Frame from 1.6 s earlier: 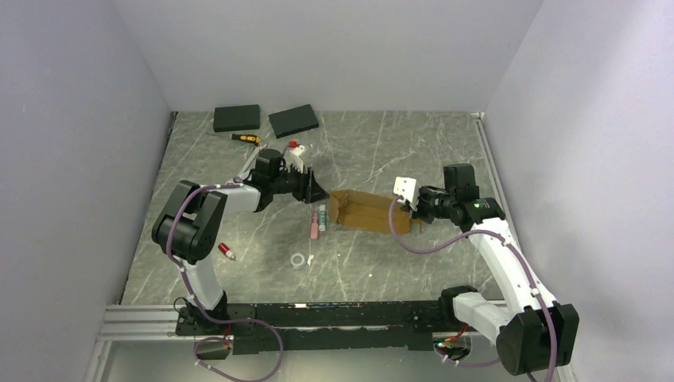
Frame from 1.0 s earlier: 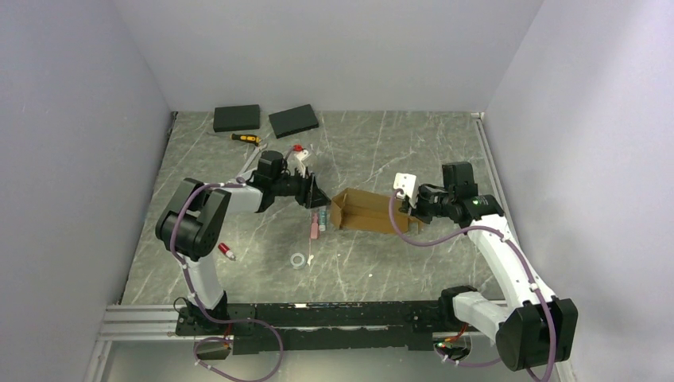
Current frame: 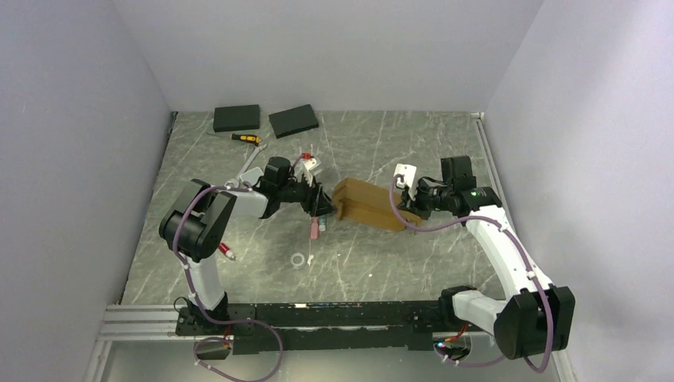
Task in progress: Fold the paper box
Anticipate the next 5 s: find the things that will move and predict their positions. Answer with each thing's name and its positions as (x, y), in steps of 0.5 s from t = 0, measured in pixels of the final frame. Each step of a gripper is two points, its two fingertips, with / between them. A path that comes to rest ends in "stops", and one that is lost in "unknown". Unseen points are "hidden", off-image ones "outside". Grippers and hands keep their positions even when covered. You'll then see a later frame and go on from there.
brown cardboard box: (374, 205) (374, 202) (374, 198) (374, 197) (375, 196) (375, 194) (375, 194) stops
robot's left gripper: (331, 201)/(337, 210) (331, 197)/(338, 207) (331, 196)/(338, 205) (334, 192)/(342, 201) (333, 191)/(340, 198) (339, 193)/(344, 198) stops

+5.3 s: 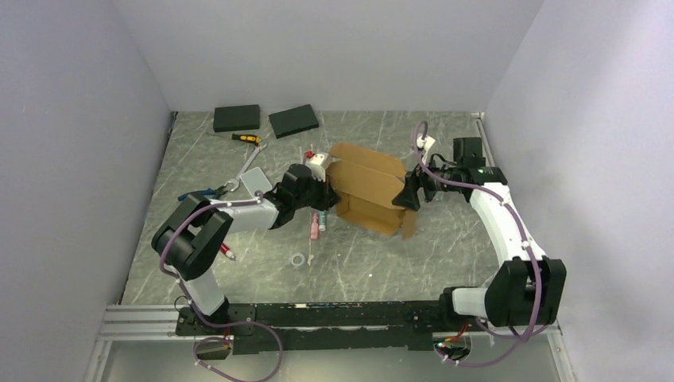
brown cardboard box: (371, 190) (370, 198) (369, 205) (369, 210) (366, 212) (369, 202) (369, 191) (368, 188) stops
robot's left gripper: (340, 199)/(340, 199) (334, 208)/(334, 208) (335, 212)/(336, 212) (330, 219)/(335, 219) (331, 220)/(331, 220) (332, 214)/(332, 214) (331, 209)/(331, 209) stops
robot's right gripper: (392, 201)/(405, 185) (407, 194)/(424, 174) (384, 206)/(384, 205) (366, 209)/(366, 209) (367, 203)/(368, 203) (404, 184)/(406, 183) (404, 196)/(414, 196) (405, 203)/(407, 203) (398, 192)/(398, 192) (387, 192)/(389, 191) (382, 200)/(390, 196)

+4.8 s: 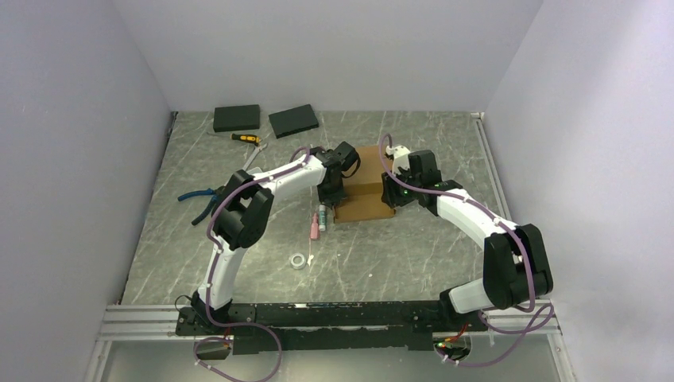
robot's right gripper: (383, 199)/(391, 195) (386, 201)/(395, 199) (386, 202)/(396, 201) (394, 200)/(397, 200) (405, 190)/(412, 189) (417, 203)/(419, 204) (407, 206)/(409, 207) (403, 204)/(406, 206) (400, 201)/(404, 204) (396, 201)/(400, 205) (389, 203)/(394, 206)

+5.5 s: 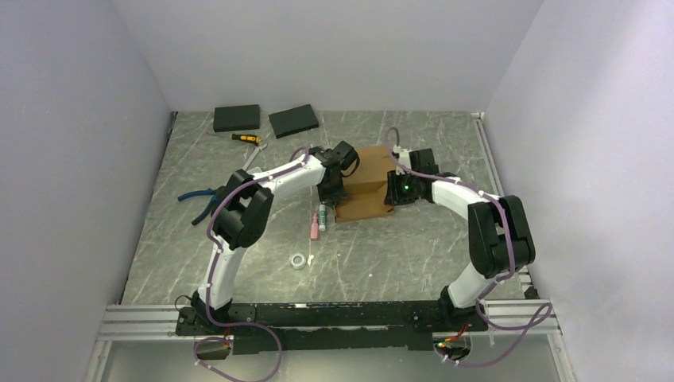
robot's left gripper: (334, 207)/(334, 207) (335, 208)/(335, 208) (338, 208)/(338, 208) (338, 207)/(338, 207) (339, 207)/(339, 207) (337, 200)/(339, 200) (327, 198)/(343, 197) (326, 188)/(348, 187) (302, 187)/(330, 188) (269, 219)/(297, 219) (268, 228)/(296, 227)
robot's right gripper: (385, 202)/(391, 201) (389, 200)/(393, 199) (393, 197)/(393, 197) (387, 193)/(400, 188) (388, 195)/(397, 192) (383, 197)/(400, 190) (391, 186)/(413, 175) (390, 191)/(409, 176) (404, 193)/(421, 172) (404, 210)/(416, 184) (408, 212)/(421, 188)

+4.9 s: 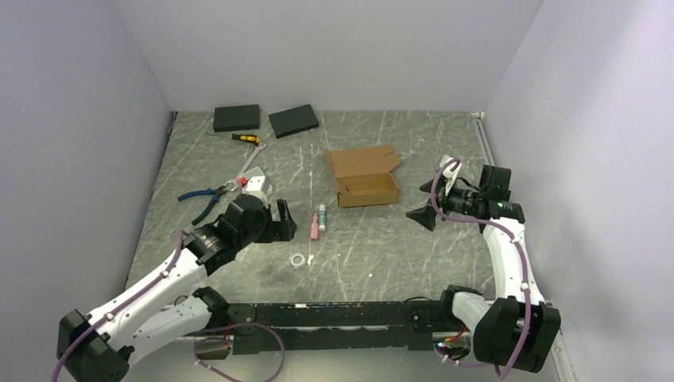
clear tape roll: (298, 261) (298, 261) (298, 261) (298, 261) (298, 261) (298, 261) (296, 260) (298, 251) (309, 229) (335, 190) (355, 159)
robot's left gripper: (267, 227)/(295, 225) (269, 236)/(297, 233) (268, 242)/(296, 237) (289, 238)/(306, 237) (289, 251)/(297, 251) (286, 259)/(295, 259) (290, 260)/(290, 260) (287, 254)/(287, 254) (296, 231)/(296, 231) (330, 188)/(330, 188) (348, 176)/(348, 176)
robot's right gripper: (407, 213)/(420, 188) (408, 213)/(422, 189) (410, 215)/(425, 191) (406, 220)/(420, 196) (404, 223)/(417, 198) stops

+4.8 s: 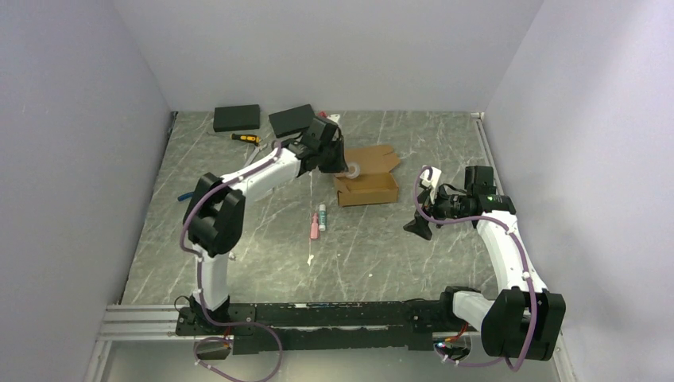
clear tape roll: (353, 170) (361, 135) (346, 111) stops
robot's left gripper: (346, 170)/(346, 170) (352, 190)/(352, 190) (346, 196)/(348, 196) (328, 172)/(339, 173) (290, 189)/(309, 188) (272, 201)/(292, 199) (270, 203)/(290, 200) (269, 198)/(290, 196) (270, 195)/(291, 193) (269, 194)/(290, 191) (266, 193)/(287, 189)
robot's right gripper: (405, 227)/(415, 201) (404, 227)/(414, 202) (404, 228)/(414, 203) (402, 223)/(414, 200) (369, 138)/(393, 130) (357, 113)/(364, 114) (350, 114)/(350, 115) (350, 111)/(350, 112) (347, 114)/(347, 114) (352, 115)/(353, 115) (359, 120)/(360, 120)

